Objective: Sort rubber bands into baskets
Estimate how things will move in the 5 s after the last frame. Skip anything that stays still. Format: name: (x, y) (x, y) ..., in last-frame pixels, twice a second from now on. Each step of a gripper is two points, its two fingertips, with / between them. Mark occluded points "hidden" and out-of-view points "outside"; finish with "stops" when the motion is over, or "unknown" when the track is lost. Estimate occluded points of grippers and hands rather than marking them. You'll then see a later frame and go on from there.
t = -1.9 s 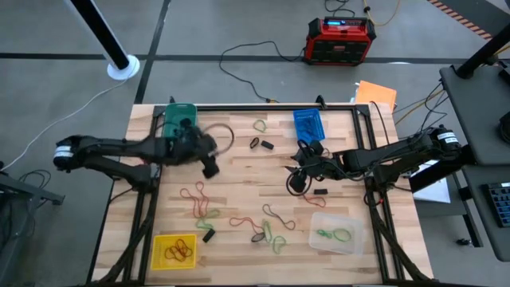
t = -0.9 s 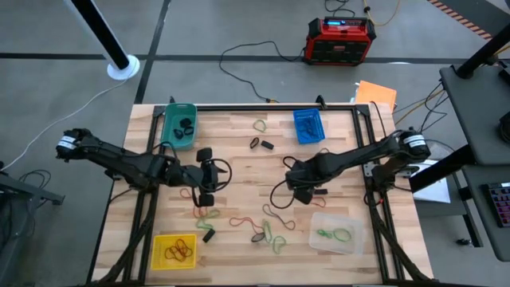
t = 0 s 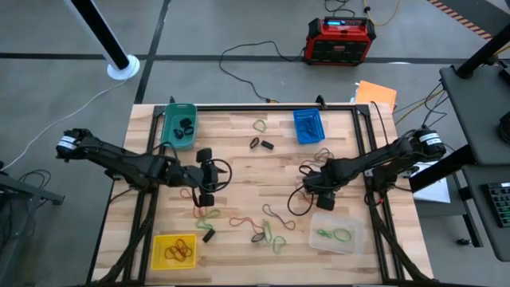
gray rubber band: (310, 166) hidden hidden hidden hidden (285, 155) (292, 134) (303, 125) stops
robot's left gripper: (227, 173)/(227, 181) (230, 172)/(230, 181) (230, 172)/(230, 180) (230, 172)/(230, 180) (230, 172)/(231, 180) (231, 171)/(232, 180) (232, 172)/(233, 180) (237, 173)/(238, 181) stops
robot's right gripper: (324, 192)/(326, 184) (311, 175)/(314, 167) (305, 166)/(306, 158) (307, 170)/(307, 162) (303, 167)/(303, 167) (284, 157)/(284, 157) (286, 121)/(286, 121) (308, 110)/(308, 110) (310, 112)/(310, 112) (308, 115)/(310, 114) (306, 118)/(310, 115)

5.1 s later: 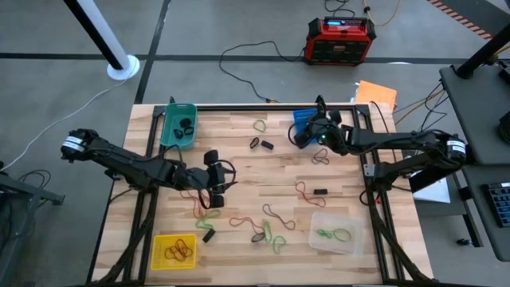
red rubber band: (202, 199) (202, 199) (202, 199) (202, 199) hidden hidden hidden hidden hidden (221, 205) (221, 205)
robot's left gripper: (236, 173)/(237, 181) (218, 184)/(219, 192) (208, 192)/(207, 200) (208, 193)/(207, 201) (205, 194)/(203, 201) (203, 193)/(201, 200) (205, 196)/(205, 196) (213, 197)/(213, 197) (216, 194)/(216, 194) (216, 198)/(216, 198) (218, 202)/(218, 204)
robot's right gripper: (303, 120)/(307, 118) (294, 135)/(297, 133) (290, 150)/(292, 147) (290, 150)/(291, 147) (290, 151)/(292, 147) (290, 151)/(292, 148) (290, 151)/(292, 148) (290, 151)/(292, 148) (290, 154)/(292, 151) (289, 158)/(291, 155) (289, 160)/(291, 156)

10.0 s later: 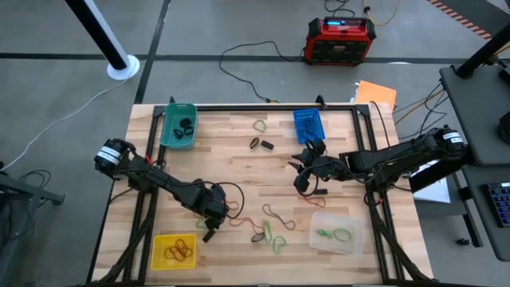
red rubber band: (221, 206) (221, 206) (221, 206) (221, 206) (222, 206) (208, 224) (194, 241) (180, 252) (173, 250) stops
robot's left gripper: (210, 203)/(212, 207) (210, 202)/(212, 206) (217, 198)/(219, 202) (216, 197)/(218, 201) (220, 198)/(220, 198) (225, 194)/(225, 194) (194, 240)/(194, 240) (173, 248)/(173, 248) (174, 245)/(175, 247) (210, 218)/(210, 223) (224, 202)/(223, 207)
robot's right gripper: (289, 162)/(291, 157) (289, 162)/(291, 157) (288, 162)/(291, 157) (289, 162)/(291, 157) (289, 162)/(291, 157) (289, 162)/(291, 158) (289, 162)/(291, 157) (289, 162)/(291, 158) (289, 163)/(291, 158) (284, 168)/(286, 162) (269, 178)/(269, 170)

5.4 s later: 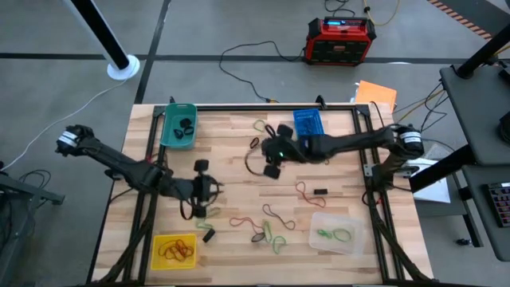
wide black rubber band: hidden hidden hidden hidden hidden (247, 180) (247, 180) (247, 180) (246, 180) (239, 165) hidden
robot's left gripper: (224, 185)/(224, 190) (214, 151)/(216, 155) (214, 148)/(216, 152) (224, 168)/(224, 173) (231, 169)/(232, 174) (240, 172)/(241, 181) (247, 175)/(248, 186) (247, 177)/(248, 182) (247, 179)/(247, 179) (239, 166)/(239, 166) (199, 120)/(199, 120)
robot's right gripper: (263, 153)/(265, 147) (264, 144)/(267, 137) (266, 147)/(270, 139) (265, 150)/(268, 144) (265, 148)/(265, 148) (254, 176)/(254, 176) (251, 181)/(251, 181) (251, 182)/(251, 181) (250, 182)/(250, 181) (262, 175)/(263, 166) (265, 163)/(267, 152)

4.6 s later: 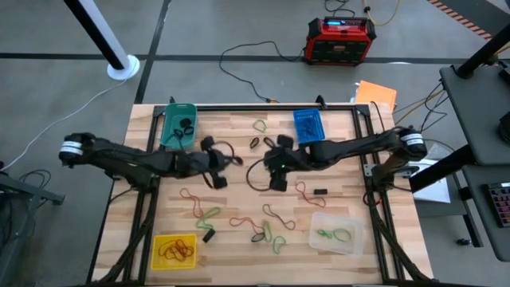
wide black rubber band: (237, 161) hidden hidden hidden hidden (180, 132) stops
red rubber band: (310, 195) (310, 195) (310, 195) (310, 195) (310, 195) (310, 195) (310, 195) (307, 195) (298, 193) (290, 191) (262, 186)
robot's left gripper: (234, 158)/(234, 158) (190, 118)/(190, 118) (179, 119)/(180, 120) (179, 119)/(184, 124) (218, 139)/(221, 146) (226, 171)/(226, 180) (229, 171)/(229, 180) (233, 171)/(234, 180) (237, 171)/(238, 180) (240, 171)/(241, 180) (239, 175)/(239, 186)
robot's right gripper: (266, 169)/(268, 159) (264, 163)/(266, 153) (264, 165)/(266, 154) (271, 166)/(273, 156) (296, 180)/(298, 170) (306, 189)/(311, 182) (299, 191)/(305, 185) (299, 199)/(305, 192) (299, 195)/(299, 195) (288, 187)/(288, 187) (255, 181)/(255, 181)

